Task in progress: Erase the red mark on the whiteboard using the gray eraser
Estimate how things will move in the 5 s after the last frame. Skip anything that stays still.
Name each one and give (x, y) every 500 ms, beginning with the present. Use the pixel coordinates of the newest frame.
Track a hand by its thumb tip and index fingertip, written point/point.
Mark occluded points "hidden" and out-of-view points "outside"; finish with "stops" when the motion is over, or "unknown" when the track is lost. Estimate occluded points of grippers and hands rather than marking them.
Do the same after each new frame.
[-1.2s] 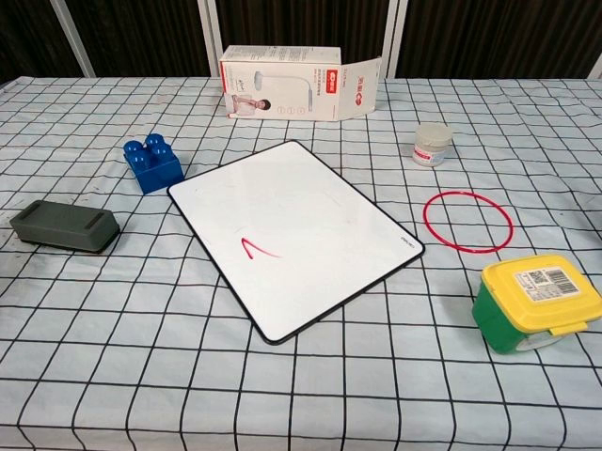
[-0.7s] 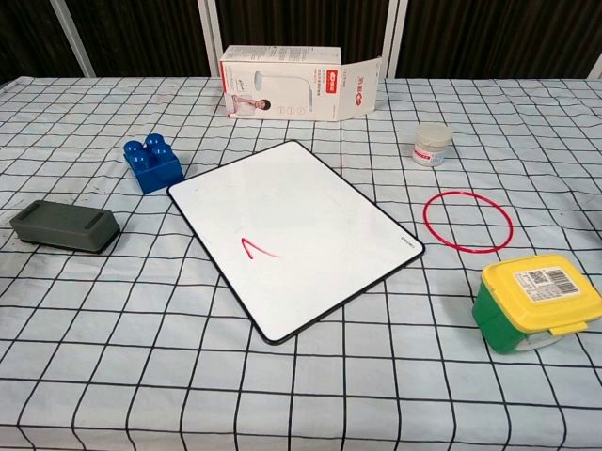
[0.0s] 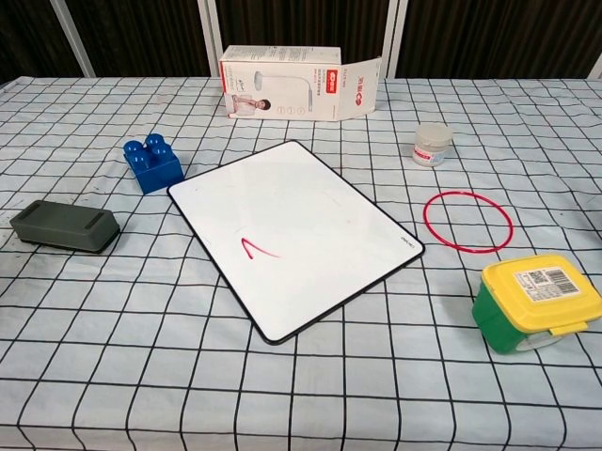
gray eraser: (65, 226) (65, 226) (65, 226) (65, 226) (65, 226) (65, 226) (64, 227) (65, 226) (71, 211) (137, 179) (196, 196)
left robot hand: outside outside (2, 192)/(40, 147) (16, 230)/(55, 180) (33, 238)/(70, 191) (43, 245)/(76, 203) (47, 245)/(73, 207) (49, 239)/(72, 206) (56, 224)/(77, 191) (120, 191)/(144, 158) (178, 207)/(201, 175)

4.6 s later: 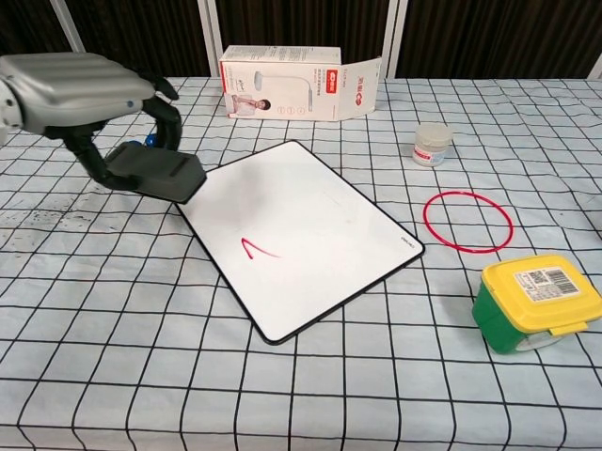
gray eraser: (153, 172) (207, 202) (254, 227) (266, 236) (270, 246) (258, 247) (259, 233) (264, 209) (173, 168) (66, 186) (43, 213)
left robot hand: (135, 183)/(160, 150) (188, 213)/(211, 181) (235, 238)/(256, 207) (246, 247)/(271, 214) (249, 257)/(276, 223) (238, 261)/(264, 225) (241, 247)/(264, 210) (246, 224)/(268, 188) (156, 185)/(182, 146) (48, 204)/(75, 165) (24, 231)/(51, 193)

